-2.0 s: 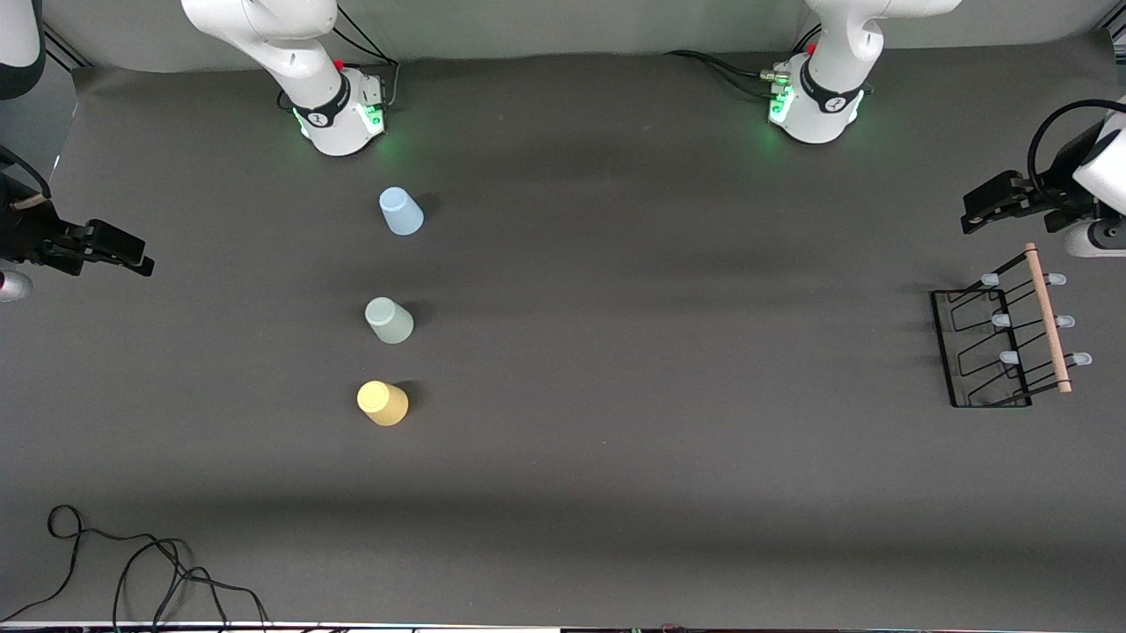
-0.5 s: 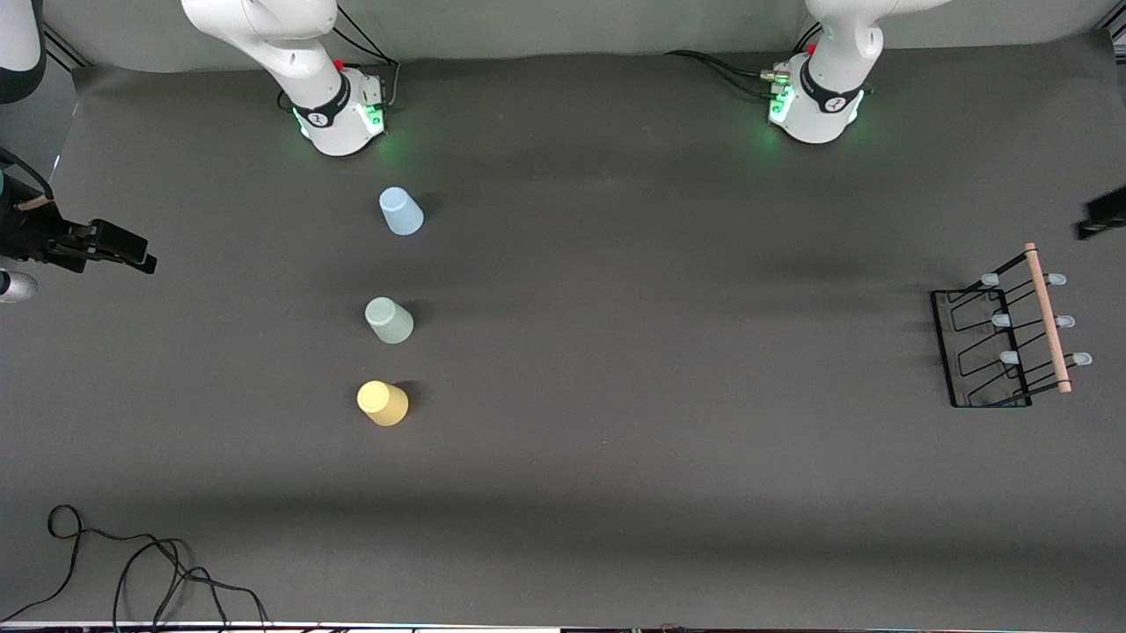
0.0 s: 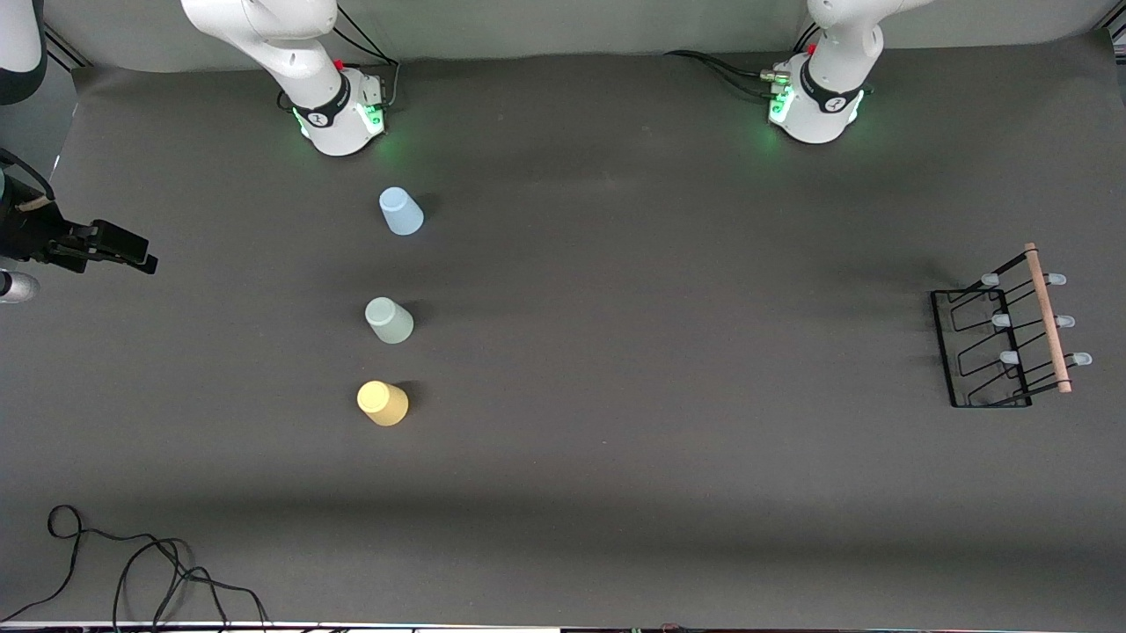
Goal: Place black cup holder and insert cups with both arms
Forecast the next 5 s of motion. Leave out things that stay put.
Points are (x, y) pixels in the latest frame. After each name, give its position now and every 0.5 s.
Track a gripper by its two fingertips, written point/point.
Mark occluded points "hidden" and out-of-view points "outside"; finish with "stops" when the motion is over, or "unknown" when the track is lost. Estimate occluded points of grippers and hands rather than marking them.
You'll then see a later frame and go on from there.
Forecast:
black wire cup holder with wooden handle: (1008, 331) (1008, 331) (1008, 331) (1008, 331) (1018, 329) (1054, 325) (1063, 319) (864, 312) (664, 306) (546, 305) (529, 309)
robot's left gripper: outside (1070, 292)/outside (1030, 311)/(1088, 315) (1024, 315)/(1076, 319) (1042, 318)/(1052, 319) (1105, 303)/(1116, 304) (1121, 305)/outside (848, 315)/(859, 316) (618, 282)/(629, 282) (523, 263)/(532, 262) (513, 286)/(522, 286)

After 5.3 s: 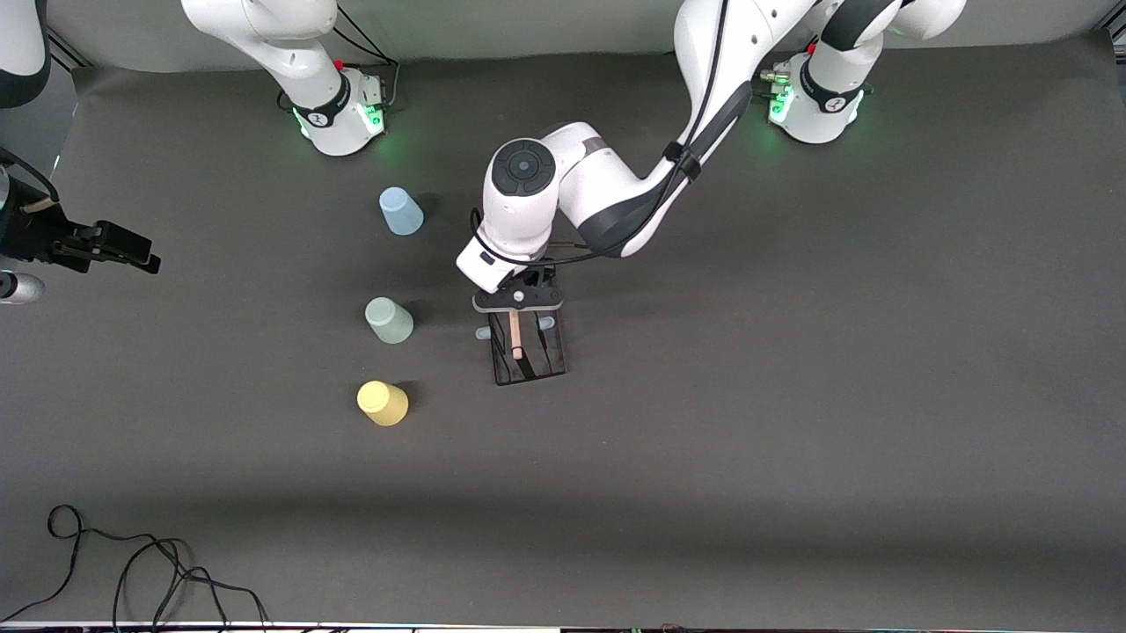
pale green cup: (389, 320) (389, 320) (389, 320) (389, 320) (389, 320) (389, 320) (389, 320) (386, 294) (418, 268) (463, 249) (475, 260)
robot's left gripper: (505, 289)/(514, 289) (500, 298)/(527, 297) (612, 297)/(678, 300) (816, 280)/(892, 289) (934, 248)/(1012, 249) (954, 229)/(1031, 228) (952, 239)/(1029, 238) (949, 242)/(1026, 242) (941, 249)/(1017, 249) (948, 246)/(1024, 245) (952, 246)/(1029, 245)
robot's right gripper: (91, 266)/(155, 267) (91, 266)/(155, 267) (114, 262)/(177, 267) (230, 288)/(285, 299) (338, 303)/(384, 314) (357, 316)/(399, 327) (369, 316)/(399, 324) (353, 294)/(385, 303) (404, 251)/(436, 264) (446, 238)/(476, 252) (457, 248)/(487, 262)

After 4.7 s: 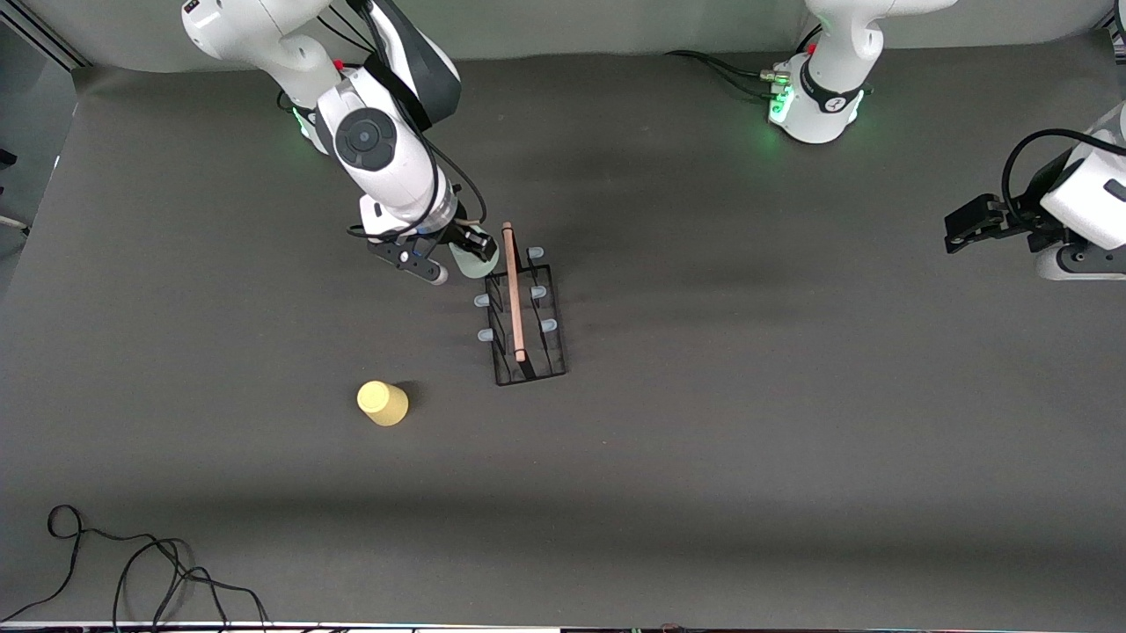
yellow cup: (382, 403) (382, 403) (382, 403) (382, 403) (382, 403) (383, 404) (379, 381) (447, 337) (474, 333) (486, 338) (493, 343)
robot's right gripper: (454, 242)/(484, 256) (452, 247)/(492, 266) (417, 268)/(463, 286) (343, 344)/(388, 359) (357, 387)/(400, 401) (363, 396)/(397, 406) (358, 377)/(391, 387) (431, 323)/(463, 339) (460, 319)/(491, 335) (458, 321)/(498, 341) (423, 314)/(472, 336)

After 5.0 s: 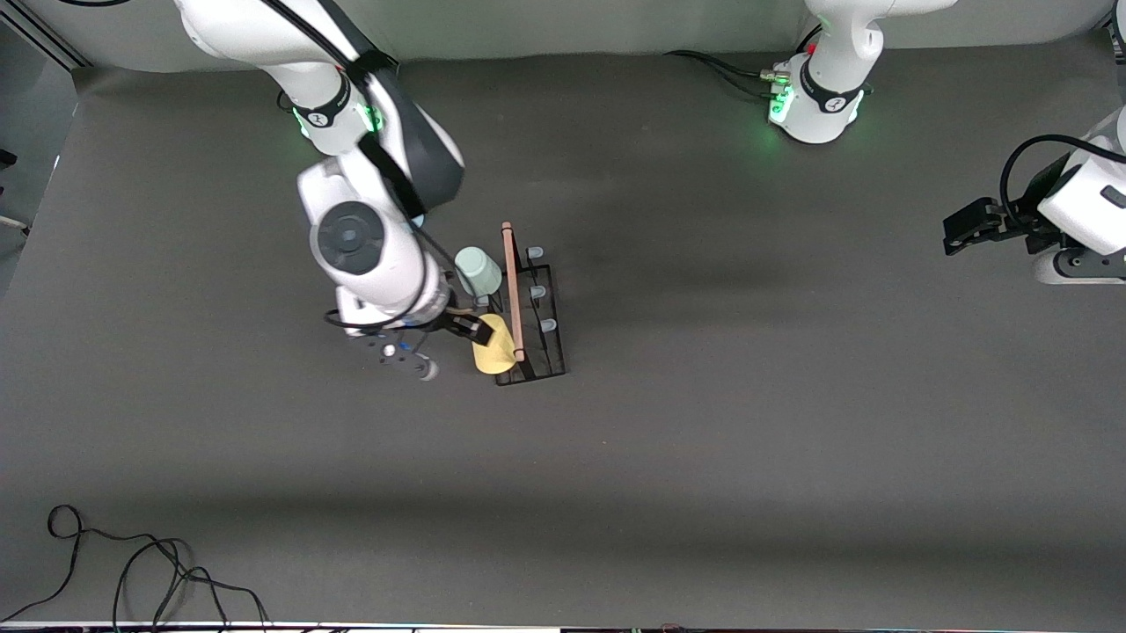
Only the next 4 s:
robot's right gripper: (431, 315)/(478, 338) (271, 285)/(331, 298) (120, 237)/(186, 244) (106, 239)/(172, 248) (110, 258)/(176, 264) (119, 260)/(186, 264) (83, 265)/(151, 266) stops

